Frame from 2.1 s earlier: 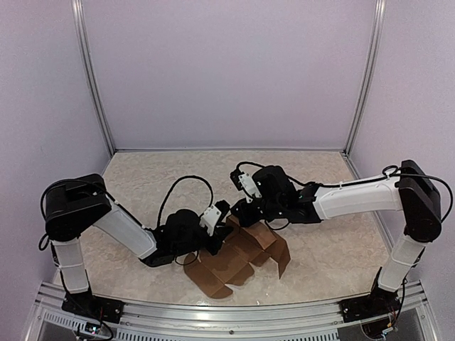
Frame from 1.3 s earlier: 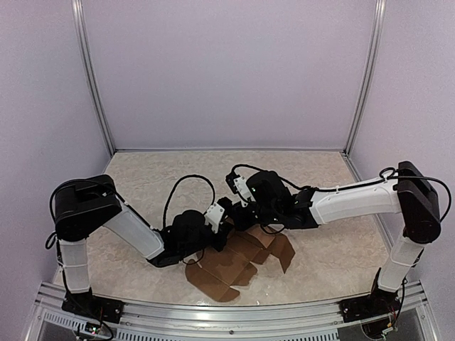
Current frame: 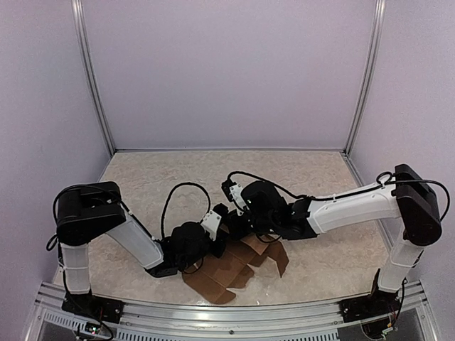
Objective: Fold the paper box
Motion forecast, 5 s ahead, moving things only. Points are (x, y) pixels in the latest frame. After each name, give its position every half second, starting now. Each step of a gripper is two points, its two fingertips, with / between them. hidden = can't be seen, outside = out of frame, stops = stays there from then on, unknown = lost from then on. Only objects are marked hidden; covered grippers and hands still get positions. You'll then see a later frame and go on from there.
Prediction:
brown cardboard box: (232, 261) (232, 261) (234, 260) (235, 257) (234, 254) (235, 254) (238, 254) (240, 246) (234, 223) (229, 205) (223, 190)
robot's left gripper: (225, 224)/(232, 229) (226, 228)/(229, 229) (227, 227)/(228, 228) (227, 225)/(228, 226) (222, 224)/(223, 224) (223, 225)/(224, 225) (227, 227)/(228, 227) (228, 217)/(228, 217) (217, 201)/(218, 201) (213, 188)/(214, 188) (212, 182)/(213, 181)
robot's right gripper: (223, 221)/(223, 221) (223, 222)/(223, 222) (224, 222)/(224, 222) (238, 222)/(240, 221) (260, 227)/(261, 227) (263, 229)/(263, 229) (255, 228)/(255, 228) (255, 213)/(255, 213) (263, 197)/(264, 197) (271, 203)/(271, 203) (257, 184)/(257, 184)

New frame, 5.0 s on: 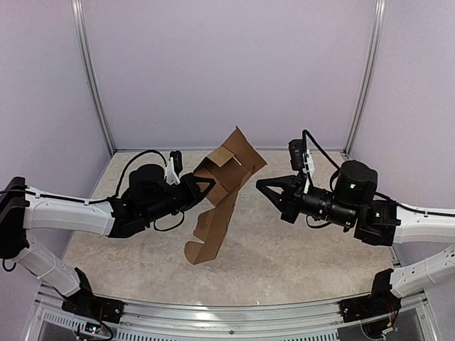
brown cardboard box: (223, 190) (222, 190) (225, 195) (225, 195) (218, 198) (213, 214) (210, 225) (208, 229) (205, 232) (204, 229) (205, 227)
robot's left gripper: (212, 182)/(213, 181) (215, 182)/(216, 182) (216, 183)/(216, 183) (213, 179)/(214, 179) (207, 176)/(207, 176) (201, 185)/(202, 185) (201, 193)/(202, 194) (204, 196)/(205, 196) (202, 195)/(203, 196) (198, 192)/(199, 192) (195, 192)/(196, 192)
robot's right gripper: (257, 184)/(257, 184) (242, 172)/(242, 172) (239, 181)/(239, 181) (248, 183)/(248, 183) (282, 198)/(288, 192) (282, 198)/(291, 186) (260, 209)/(268, 195) (242, 216)/(250, 204) (231, 216)/(240, 204) (225, 209)/(237, 199) (220, 202)/(234, 193)

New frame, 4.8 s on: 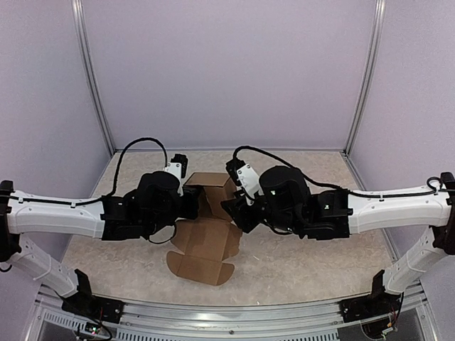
brown cardboard box: (204, 227) (205, 227) (207, 227) (208, 227) (209, 228) (214, 226) (236, 232) (240, 247) (237, 257) stops
robot's left gripper: (197, 191)/(198, 191) (194, 192)/(195, 192) (191, 192)/(192, 192) (191, 191)/(192, 191) (188, 194)/(202, 192) (178, 200)/(202, 199) (160, 198)/(187, 202) (166, 189)/(190, 194) (207, 193)/(207, 193) (222, 210)/(222, 211) (227, 221)/(227, 221)
robot's right gripper: (222, 205)/(235, 195) (217, 200)/(232, 192) (219, 192)/(227, 188) (226, 188)/(226, 187) (223, 188)/(224, 187) (222, 185)/(222, 184) (240, 195)/(241, 195) (228, 216)/(228, 216) (225, 230)/(225, 229) stops

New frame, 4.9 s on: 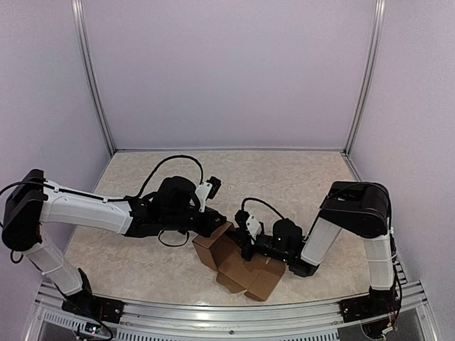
brown cardboard box: (237, 259) (238, 259) (239, 258) (237, 257) (237, 256) (237, 256) (235, 256) (235, 254) (234, 253) (231, 252) (227, 250)
robot's left gripper: (225, 220)/(225, 220) (229, 223)/(229, 223) (229, 223)/(229, 223) (229, 223)/(229, 223) (229, 223)/(229, 223) (229, 223)/(229, 223) (229, 223)/(229, 223) (229, 223)/(229, 223) (226, 220)/(226, 220) (219, 219)/(220, 219) (216, 218)/(216, 218)
robot's right gripper: (227, 232)/(227, 232) (227, 236)/(230, 232) (224, 231)/(227, 227) (223, 228)/(224, 228) (221, 230)/(225, 226) (221, 227)/(226, 222) (221, 223)/(222, 222) (220, 228)/(225, 222) (231, 227)/(240, 216) (250, 224)/(262, 215) (266, 241)/(278, 237)

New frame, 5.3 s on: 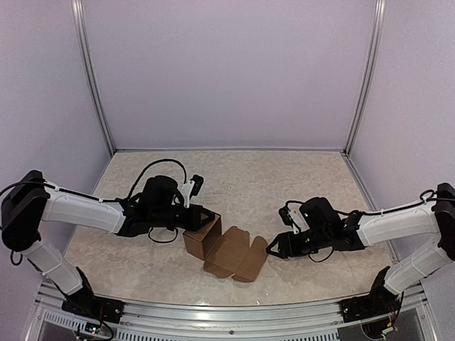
brown cardboard box: (225, 249) (222, 247) (219, 245) (219, 244) (218, 243) (219, 233) (227, 224) (248, 224) (269, 228) (257, 224) (250, 224)
robot's left gripper: (213, 216)/(213, 216) (210, 216)/(210, 216) (209, 214)/(209, 214) (209, 215)/(209, 215) (204, 213)/(206, 213) (183, 196)/(191, 196) (167, 190)/(175, 191) (166, 196)/(174, 197) (170, 198)/(178, 200) (172, 201)/(180, 202) (172, 202)/(185, 206)
robot's right gripper: (267, 250)/(279, 249) (259, 250)/(269, 251) (256, 247)/(263, 249) (255, 241)/(258, 242) (255, 239)/(256, 239) (253, 218)/(253, 218) (255, 202)/(255, 202) (268, 196)/(268, 195) (269, 206)/(269, 206) (247, 201)/(247, 199) (235, 199)/(235, 185)

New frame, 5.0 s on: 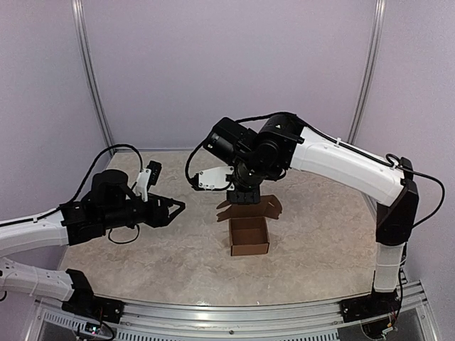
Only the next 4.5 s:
brown cardboard box: (250, 224) (250, 232) (250, 233) (250, 233) (251, 230) (250, 227) (249, 225) (245, 224) (241, 220) (240, 221)
robot's left gripper: (172, 202)/(184, 206) (178, 209)/(194, 218) (196, 219)/(209, 233) (209, 218)/(219, 231) (220, 213)/(226, 221) (224, 216)/(224, 216) (222, 218)/(222, 219) (219, 219)/(219, 219) (221, 212)/(221, 212) (221, 217)/(221, 218)
robot's right gripper: (235, 199)/(235, 185) (272, 191)/(279, 171) (286, 226)/(295, 210) (286, 232)/(296, 221) (284, 232)/(294, 223) (284, 228)/(293, 219) (279, 219)/(286, 209) (270, 218)/(272, 215) (265, 214)/(265, 214) (261, 216)/(261, 216)

